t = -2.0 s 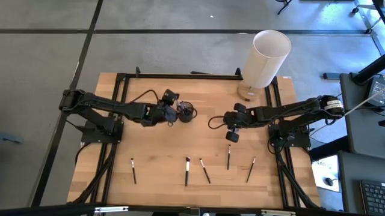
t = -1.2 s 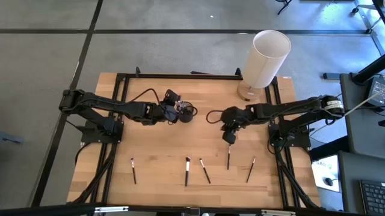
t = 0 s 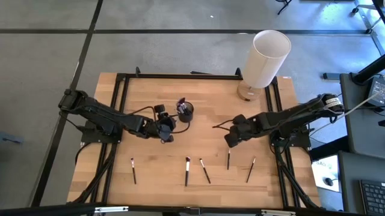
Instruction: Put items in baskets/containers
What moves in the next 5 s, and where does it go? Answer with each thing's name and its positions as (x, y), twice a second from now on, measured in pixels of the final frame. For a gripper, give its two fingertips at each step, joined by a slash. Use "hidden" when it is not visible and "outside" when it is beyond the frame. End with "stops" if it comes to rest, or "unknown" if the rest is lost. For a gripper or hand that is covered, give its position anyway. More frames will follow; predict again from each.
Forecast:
thin black makeup brush: (229, 157) (229, 157) (234, 157) (226, 145) (207, 125) (188, 105) (186, 107) stops
robot's left gripper: (175, 116)/(176, 120) (174, 119)/(175, 124) (174, 122)/(175, 126) (174, 124)/(175, 128) (174, 127)/(176, 131) (170, 136)/(172, 140) (151, 145)/(154, 148) (131, 154)/(135, 156) (131, 159)/(135, 161) (133, 163)/(134, 163) (149, 149)/(150, 149)
robot's right gripper: (234, 138)/(236, 136) (227, 146)/(232, 144) (230, 147)/(231, 146) (219, 134)/(219, 134) (193, 101)/(194, 101) (186, 94)/(186, 94) (184, 104)/(186, 100) (185, 109)/(187, 104) (187, 112)/(188, 107) (187, 113)/(188, 108) (198, 118)/(199, 113)

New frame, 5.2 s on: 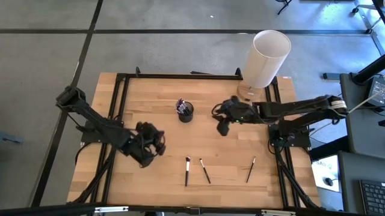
small black makeup brush: hidden (172, 115) hidden hidden hidden (184, 109) stops
thin black makeup brush: (251, 170) (251, 170) (251, 170) (251, 170) (251, 170) (251, 170) (251, 171) (244, 164) (227, 147) hidden (231, 104)
robot's left gripper: (163, 133)/(163, 133) (176, 109)/(176, 109) (182, 98)/(182, 98) (185, 97)/(186, 97) (183, 97)/(187, 99) (188, 106)/(191, 109) (187, 109)/(190, 113) (187, 109)/(189, 113) (187, 113)/(190, 117) (182, 125)/(184, 130) (178, 126)/(181, 130)
robot's right gripper: (212, 116)/(215, 111) (232, 129)/(236, 125) (241, 138)/(245, 135) (239, 144)/(242, 140) (242, 153)/(246, 151) (253, 158)/(259, 157) (252, 163)/(258, 162) (249, 164)/(251, 164) (231, 148)/(232, 147) (209, 122)/(209, 122) (209, 109)/(212, 104)

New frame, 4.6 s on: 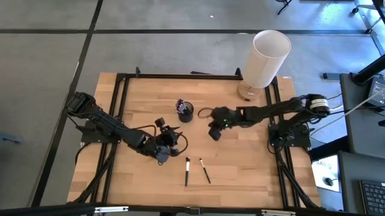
thin black makeup brush: hidden (231, 104) (241, 100) (240, 99) (240, 98) (240, 98) (240, 98) (240, 98) hidden hidden (240, 98)
thick makeup brush with silver ferrule: (187, 172) (187, 172) (187, 172) (185, 169) (183, 163) (183, 143) (183, 123) (182, 107) stops
robot's left gripper: (180, 127)/(182, 132) (178, 126)/(180, 130) (180, 142)/(182, 146) (187, 159)/(188, 162) (187, 156)/(187, 157) (189, 149)/(189, 149) (178, 103)/(178, 103) (181, 95)/(181, 95) (183, 103)/(183, 103) (182, 103)/(183, 104) (179, 102)/(184, 106)
robot's right gripper: (208, 126)/(209, 126) (212, 107)/(215, 102) (209, 134)/(212, 129) (211, 146)/(215, 141) (212, 147)/(215, 142) (219, 142)/(223, 137) (220, 139)/(223, 134) (221, 138)/(225, 133) (226, 129)/(230, 123) (225, 104)/(228, 99) (228, 94)/(231, 89)

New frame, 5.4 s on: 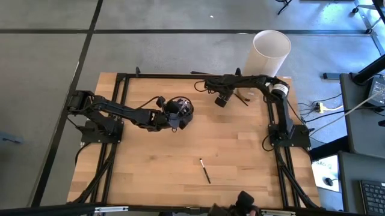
thin black makeup brush: (240, 98) (240, 98) (240, 98) (240, 98) (227, 104) (215, 110) (206, 115) (205, 117) (205, 119) hidden hidden
robot's right gripper: (229, 93)/(232, 88) (230, 94)/(232, 89) (232, 97)/(234, 93) (229, 98)/(229, 98) (218, 106)/(219, 106) (204, 102)/(204, 102) (197, 101)/(198, 100) (195, 109)/(197, 105) (193, 115)/(194, 112) (191, 121)/(193, 117) (192, 127)/(193, 123)

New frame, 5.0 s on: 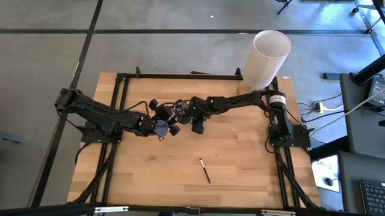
robot's right gripper: (192, 127)/(193, 123) (194, 133)/(193, 128) (197, 132)/(196, 128) (200, 129)/(200, 129) (191, 118)/(191, 118) (172, 99)/(172, 99) (174, 108)/(175, 104) (199, 130)/(201, 126) (202, 154)/(205, 151) (199, 164)/(203, 160) (203, 167)/(204, 166)

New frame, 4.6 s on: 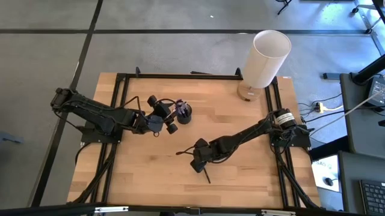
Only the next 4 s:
black and silver makeup brush: (205, 171) (207, 172) (208, 162) hidden (183, 106) (183, 109) stops
robot's left gripper: (174, 104)/(178, 109) (174, 106)/(178, 112) (172, 108)/(176, 113) (167, 105)/(171, 111) (155, 102)/(160, 107) (156, 104)/(161, 108) (152, 106)/(155, 110) (158, 115)/(158, 118) (152, 114)/(152, 116)
robot's right gripper: (200, 165)/(203, 161) (203, 168)/(203, 168) (199, 154)/(199, 154) (175, 108)/(175, 108) (182, 94)/(182, 94) (181, 101)/(183, 97) (201, 115)/(201, 111) (226, 123)/(226, 122) (238, 124)/(238, 124)

